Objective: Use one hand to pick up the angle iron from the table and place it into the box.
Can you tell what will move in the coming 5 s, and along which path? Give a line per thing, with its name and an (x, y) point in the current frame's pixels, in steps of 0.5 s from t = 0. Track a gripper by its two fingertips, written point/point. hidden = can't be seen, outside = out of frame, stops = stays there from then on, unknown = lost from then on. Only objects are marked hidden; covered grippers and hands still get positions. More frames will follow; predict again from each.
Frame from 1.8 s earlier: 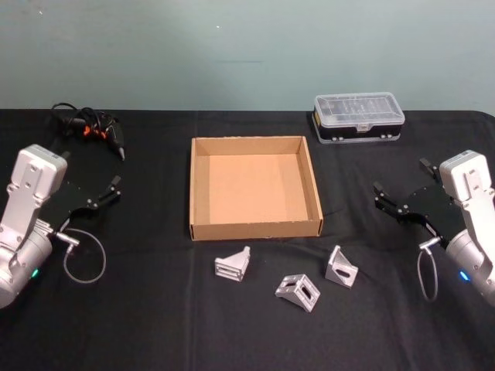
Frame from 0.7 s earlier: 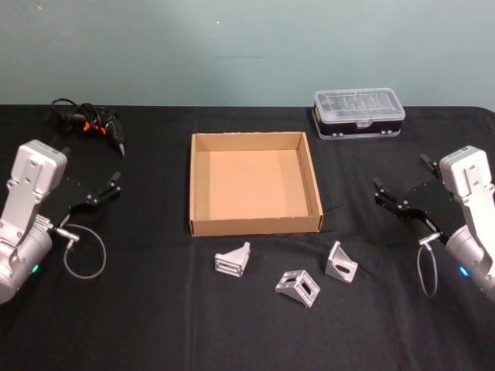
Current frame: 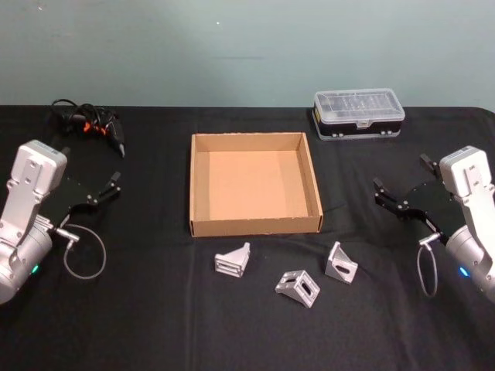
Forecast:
silver angle bracket: (341, 265) (341, 265) (341, 265) (341, 265) (341, 265) (341, 265) (341, 265) (342, 264) (342, 263) (342, 247) (331, 212)
robot's right gripper: (378, 184)/(422, 161) (378, 184)/(422, 161) (380, 184)/(424, 161) (380, 219)/(422, 192) (335, 293)/(363, 253) (327, 280)/(354, 242) (323, 275)/(351, 239) (325, 272)/(349, 241) (330, 265)/(343, 248) (331, 259)/(344, 243) (319, 207)/(333, 192)

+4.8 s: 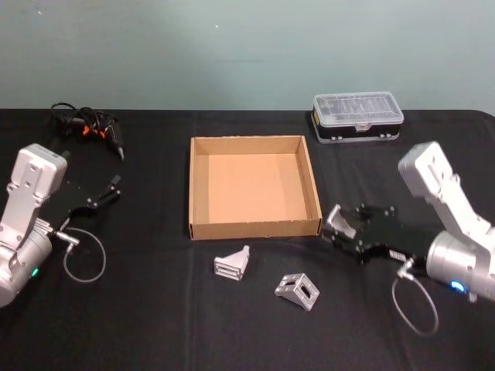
silver angle bracket: (340, 223) (316, 194) (292, 164) (282, 158) (281, 166) (282, 177) stops
robot's right gripper: (328, 226)/(342, 210) (300, 189)/(314, 174) (279, 165)/(293, 153) (271, 165)/(285, 154) (267, 167)/(288, 150) (263, 172)/(294, 147) (268, 175)/(300, 148) (283, 211)/(317, 181) (297, 274)/(328, 239) (288, 292)/(318, 256) (287, 300)/(315, 262)

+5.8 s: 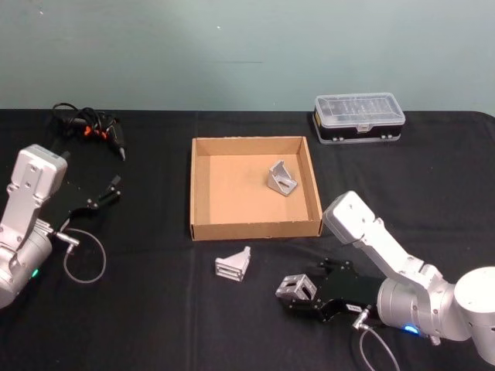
silver angle bracket: (298, 290) (297, 272) (297, 255) (275, 191) (258, 178) (255, 185) (257, 195) (258, 201) stops
robot's right gripper: (287, 297)/(310, 266) (293, 290)/(305, 273) (290, 264)/(304, 247) (266, 191)/(281, 177) (250, 184)/(264, 172) (246, 190)/(259, 178) (240, 194)/(264, 173) (238, 195)/(269, 169) (239, 211)/(269, 179) (239, 254)/(267, 219) (233, 284)/(258, 244)

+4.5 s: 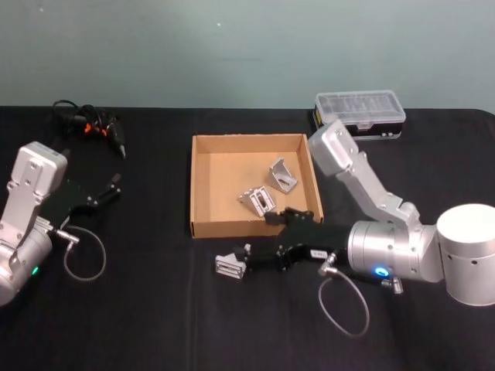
silver angle bracket: (233, 264) (233, 264) (233, 264) (233, 264) (233, 264) (233, 264) (232, 264) (228, 244) (223, 186) (224, 171) (226, 174)
robot's right gripper: (239, 254)/(267, 219) (233, 284)/(258, 244) (232, 281)/(257, 242) (229, 278)/(254, 241) (228, 276)/(254, 240) (230, 273)/(252, 242) (234, 267)/(248, 248) (231, 250)/(245, 230) (224, 189)/(240, 170) (224, 173)/(241, 158) (225, 178)/(242, 164)

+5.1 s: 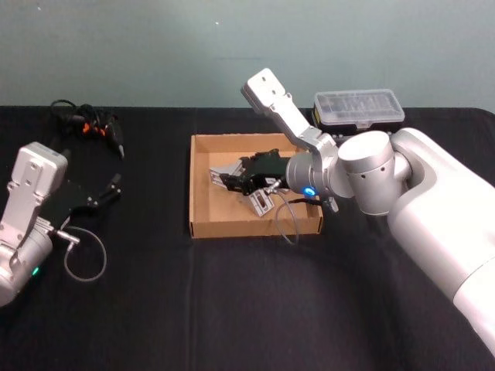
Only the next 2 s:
silver angle bracket: (227, 175) (229, 181) stops
robot's right gripper: (225, 178)/(241, 163) (219, 183)/(247, 158) (220, 179)/(250, 151) (253, 187)/(288, 158) (276, 200)/(314, 172)

